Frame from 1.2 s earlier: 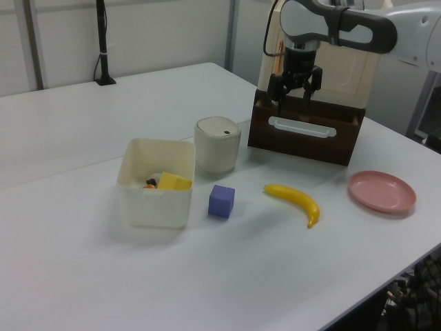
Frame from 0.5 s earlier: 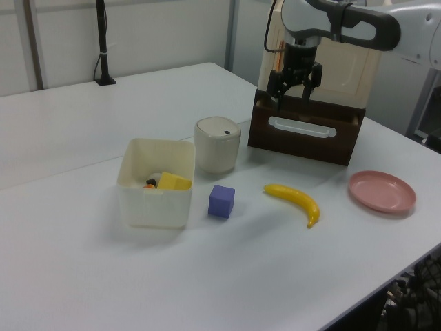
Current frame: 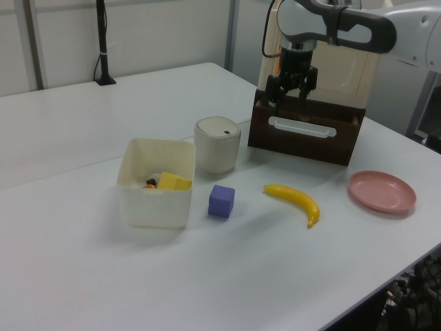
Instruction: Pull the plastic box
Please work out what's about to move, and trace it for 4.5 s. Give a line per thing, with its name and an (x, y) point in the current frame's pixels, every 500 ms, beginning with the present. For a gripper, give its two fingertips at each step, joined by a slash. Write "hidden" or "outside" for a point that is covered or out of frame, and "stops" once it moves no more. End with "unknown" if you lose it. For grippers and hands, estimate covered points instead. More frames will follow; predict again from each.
cream plastic box: (157, 182) (157, 182) (157, 182) (157, 182) (157, 182) (164, 182) (178, 185) stops
gripper: (301, 106)/(275, 114) (282, 121)/(260, 129) (235, 123)/(225, 137) (187, 149)/(179, 168) (181, 158)/(174, 177) (200, 167)/(198, 184) (216, 157)/(216, 172) (221, 131)/(203, 143) (276, 111)/(252, 118) (294, 109)/(269, 116)

